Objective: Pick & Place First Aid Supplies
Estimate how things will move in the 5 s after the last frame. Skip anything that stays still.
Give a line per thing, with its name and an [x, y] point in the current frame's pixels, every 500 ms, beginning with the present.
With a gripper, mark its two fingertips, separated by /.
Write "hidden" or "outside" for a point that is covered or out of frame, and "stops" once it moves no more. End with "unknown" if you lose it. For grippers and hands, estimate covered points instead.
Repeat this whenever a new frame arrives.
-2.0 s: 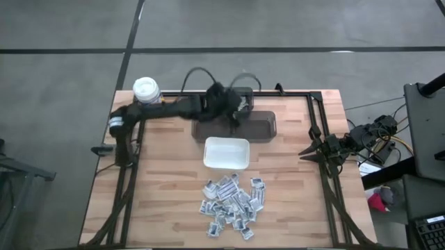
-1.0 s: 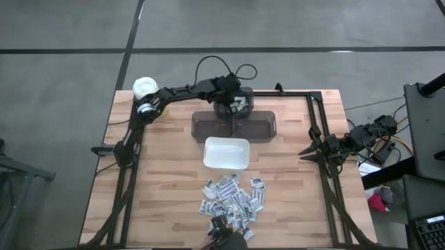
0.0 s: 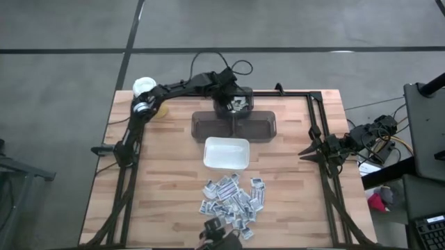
robot's left gripper: [224, 93]/[226, 99] [206, 98]/[212, 104] [199, 146]/[205, 150] [202, 184]/[208, 187] [204, 182]/[210, 185] [210, 184]/[216, 188] [208, 183]/[214, 187] [204, 181]/[210, 184] [209, 182]/[215, 186] [207, 181]/[214, 184] [207, 185]/[213, 189]

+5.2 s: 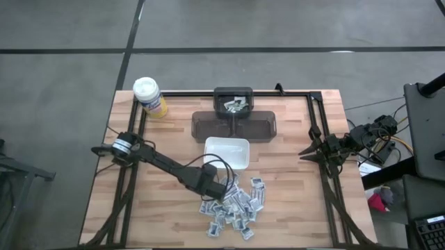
robot's left gripper: [207, 184]/[214, 188] [212, 194]/[218, 199] [205, 191]/[211, 195] [207, 180]/[213, 183] [203, 182]/[210, 185] [204, 183]/[210, 185] [206, 184]/[207, 184] [209, 184]/[209, 184] [214, 179]/[214, 179] [217, 140]/[217, 140] [210, 110]/[210, 110]

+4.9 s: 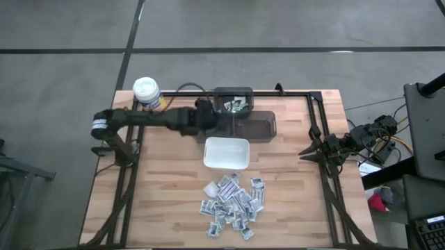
robot's left gripper: [211, 113]/[211, 113] [208, 116]/[208, 116] [208, 123]/[208, 123] [207, 122]/[209, 123] [212, 136]/[218, 139] [209, 177]/[214, 180] [203, 197]/[209, 200] [207, 207]/[213, 209] [209, 209]/[215, 211] stops

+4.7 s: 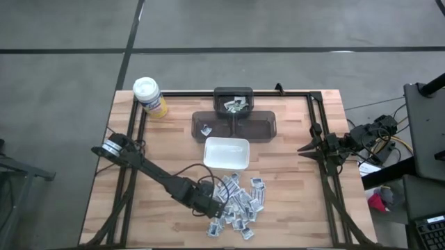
robot's left gripper: [209, 208]/[216, 211] [210, 206]/[217, 209] [212, 207]/[218, 209] [211, 207]/[217, 209] [211, 207]/[216, 209] [212, 209]/[217, 211] [216, 207]/[216, 207] [218, 204]/[218, 204] [218, 202]/[218, 202] [224, 202]/[224, 202] [221, 202]/[226, 204]

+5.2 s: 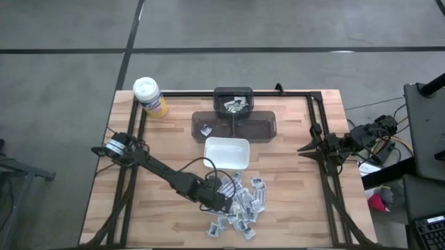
robot's left gripper: [221, 203]/[226, 205] [222, 207]/[227, 208] [220, 206]/[225, 207] [222, 206]/[227, 208] [221, 206]/[225, 208] [223, 206]/[224, 206] [224, 205]/[224, 205] [225, 178]/[225, 178] [218, 125]/[218, 125] [211, 120]/[211, 120] [211, 124]/[211, 124]

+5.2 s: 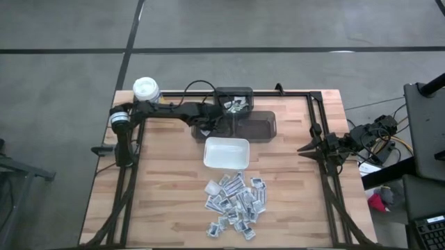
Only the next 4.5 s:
robot's left gripper: [211, 124]/[211, 124] [211, 123]/[216, 125] [215, 162]/[219, 164] [206, 203]/[211, 205] [213, 218]/[217, 222] [212, 220]/[215, 226] [211, 221]/[215, 226] [211, 223]/[214, 227] [212, 223]/[213, 224] [213, 222]/[213, 222]

